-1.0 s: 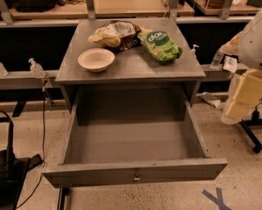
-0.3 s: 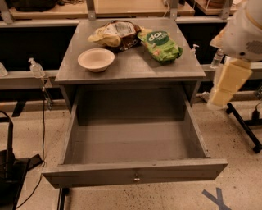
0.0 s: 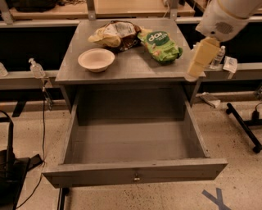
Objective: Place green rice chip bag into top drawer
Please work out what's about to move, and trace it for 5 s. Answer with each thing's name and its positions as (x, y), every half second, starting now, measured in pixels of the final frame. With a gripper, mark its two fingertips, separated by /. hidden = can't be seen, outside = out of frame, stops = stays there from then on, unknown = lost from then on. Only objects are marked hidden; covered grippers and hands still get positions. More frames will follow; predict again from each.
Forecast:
green rice chip bag: (161, 46) (161, 46) (161, 46) (161, 46) (161, 46) (161, 46) (161, 46) (161, 45) (163, 46) (161, 36) (159, 26)
robot gripper with yellow fingers: (190, 79)/(189, 71) (165, 60)/(166, 52) (144, 44)/(147, 37) (143, 43)/(146, 36) (141, 46)/(145, 39) (141, 50)/(146, 42) (145, 53)/(150, 44) (150, 57)/(154, 48) (154, 57)/(157, 50) (156, 42)/(158, 36) (156, 31)/(158, 27)

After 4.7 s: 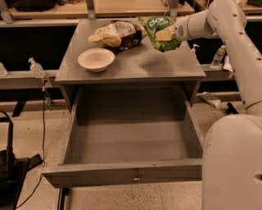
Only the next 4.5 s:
green rice chip bag: (160, 33) (158, 23) (153, 22) (148, 27) (144, 33) (143, 63) (142, 85) (139, 101) (137, 118) (131, 120)
robot gripper with yellow fingers: (156, 37)/(158, 32) (155, 29)/(157, 24) (152, 28)/(154, 23) (147, 32)/(150, 26) (145, 39)/(150, 31) (152, 73)/(155, 58) (154, 95)/(154, 78) (152, 110)/(150, 93) (150, 126)/(147, 109) (142, 130)/(141, 112)

